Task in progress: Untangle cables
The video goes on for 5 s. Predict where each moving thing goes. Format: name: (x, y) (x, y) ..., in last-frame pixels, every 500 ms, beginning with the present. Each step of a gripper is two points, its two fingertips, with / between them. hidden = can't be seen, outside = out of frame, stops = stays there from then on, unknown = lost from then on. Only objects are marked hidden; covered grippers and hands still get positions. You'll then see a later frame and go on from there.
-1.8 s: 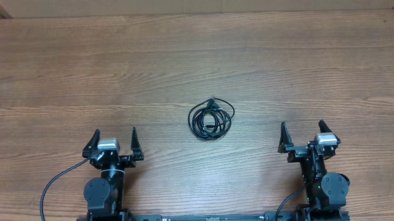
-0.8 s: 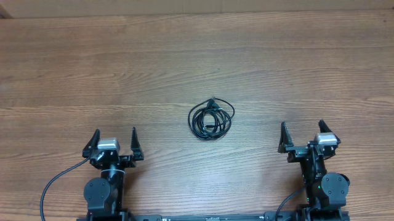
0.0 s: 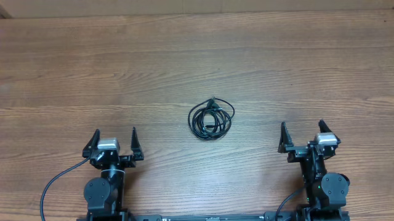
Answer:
robot's left gripper: (99, 131)/(133, 129) (99, 131)/(133, 129) (99, 131)/(133, 129) (99, 131)/(133, 129) (99, 131)/(133, 129) (99, 131)/(133, 129) (99, 131)/(133, 129) (100, 130)/(134, 129) (144, 129)/(170, 159) (137, 122)/(165, 146) (150, 131)/(174, 128)
robot's right gripper: (284, 124)/(319, 121) (284, 124)/(319, 121) (284, 124)/(319, 121) (284, 124)/(319, 121) (284, 124)/(319, 121) (284, 124)/(319, 121) (277, 127)/(310, 119) (261, 160)/(288, 127) (283, 144)/(317, 116) (268, 133)/(286, 125) (269, 109)/(289, 120)

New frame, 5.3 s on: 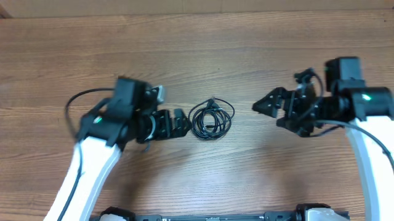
long black cable: (211, 120) (211, 120) (211, 120) (211, 119) (211, 117) (214, 106) (206, 107) (208, 116) (199, 124) (198, 126) (200, 128)
short black cable: (211, 121) (211, 121) (211, 121) (211, 118) (211, 114) (214, 96) (201, 99) (202, 117) (189, 126) (194, 125) (196, 135)
robot's left gripper: (163, 130)/(191, 124) (177, 137)/(202, 127) (196, 131)/(208, 125) (203, 131)/(205, 130) (205, 117)/(205, 117) (202, 100)/(202, 100) (193, 106)/(193, 105) (206, 104)/(206, 104) (194, 110)/(195, 110) (188, 99)/(200, 97) (148, 109)/(181, 100)
robot's right gripper: (254, 110)/(275, 122) (241, 104)/(263, 116) (240, 102)/(262, 115) (240, 104)/(261, 118) (240, 111)/(262, 124) (233, 111)/(252, 123) (230, 110)/(248, 122) (218, 112)/(235, 122) (214, 116)/(233, 124) (212, 117)/(234, 125) (219, 113)/(239, 123)

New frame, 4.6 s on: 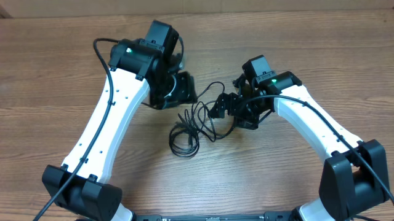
long black cable: (198, 126) (201, 128) (206, 128) stops
short black cable: (195, 125) (198, 137) (201, 142) (201, 143) (201, 144) (201, 144) (210, 110) (217, 87) (217, 91) (211, 98) (208, 97)
robot's left gripper: (176, 105)/(195, 100) (143, 108)/(175, 98) (139, 111)/(172, 99) (136, 109)/(168, 98) (135, 109)/(167, 98) (134, 109)/(167, 98) (136, 111)/(169, 101) (172, 109)/(200, 105) (186, 104)/(210, 105) (190, 103)/(203, 105) (197, 104)/(197, 104)
robot's right gripper: (211, 117)/(233, 125) (220, 115)/(241, 123) (217, 125)/(244, 126) (206, 137)/(228, 139) (201, 143)/(214, 146) (209, 143)/(209, 143) (211, 99)/(211, 99) (227, 89)/(227, 89) (219, 93)/(219, 93) (213, 100)/(213, 100) (211, 101)/(211, 101)

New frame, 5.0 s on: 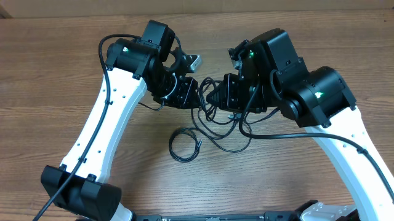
short black cable: (208, 97) (213, 97) (235, 102) (210, 123) (197, 141) stops
robot's left gripper: (197, 104)/(197, 104) (152, 107)/(152, 107) (142, 107)/(169, 99) (176, 105)/(199, 101) (148, 114)/(176, 107) (109, 115)/(140, 98) (93, 122)/(123, 102) stops
robot's right gripper: (211, 101)/(211, 101) (246, 98)/(246, 98) (239, 93)/(240, 93) (216, 95)/(217, 95) (223, 105)/(234, 107) (206, 131)/(228, 132) (190, 146)/(200, 145) (188, 147)/(194, 147) (189, 147)/(193, 147) (186, 150)/(193, 150) (188, 151)/(190, 151)

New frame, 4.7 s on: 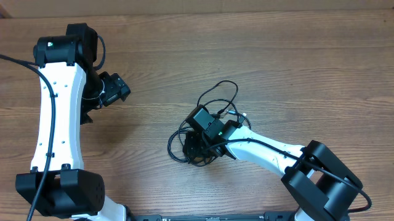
short black cable: (197, 141) (197, 141) (197, 141) (190, 141) (184, 142) stops
robot's left gripper: (93, 120)/(123, 100) (93, 120)/(123, 100) (93, 120)/(123, 100) (103, 113)/(134, 97) (155, 107)/(178, 103) (132, 110)/(160, 100) (114, 111)/(142, 97) (101, 112)/(130, 97) stops
robot's right gripper: (186, 152)/(192, 152) (187, 151)/(192, 151) (189, 150)/(190, 150) (184, 147)/(184, 147) (187, 120)/(187, 120) (195, 131)/(215, 130) (175, 154)/(194, 153) (172, 152)/(187, 151) (172, 148)/(186, 148) (174, 150)/(179, 150) (175, 149)/(175, 149)

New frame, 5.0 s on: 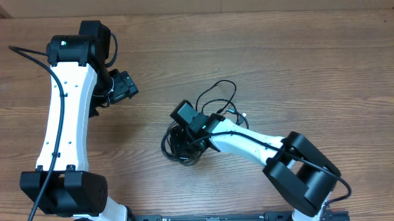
short black cable: (185, 141) (178, 121) (179, 114) (180, 115) (174, 121) (194, 117) (160, 120) (139, 118) (166, 99) (169, 102) (170, 107)
robot's left gripper: (99, 113)/(129, 97) (126, 106)/(156, 94) (161, 105)/(183, 100) (172, 105)/(173, 105) (151, 110)/(151, 110) (126, 112)/(126, 112) (116, 111)/(116, 111) (138, 103)/(138, 103) (166, 70)/(166, 70) (172, 85)/(172, 85) (179, 82)/(179, 82)
robot's right gripper: (175, 149)/(175, 149) (168, 125)/(168, 125) (177, 123)/(177, 123) (184, 124)/(184, 124) (198, 124)/(198, 124) (242, 115)/(242, 115) (259, 109)/(263, 111) (224, 113)/(243, 120) (204, 117)/(227, 122) (189, 120)/(210, 122) (175, 140)/(197, 138)

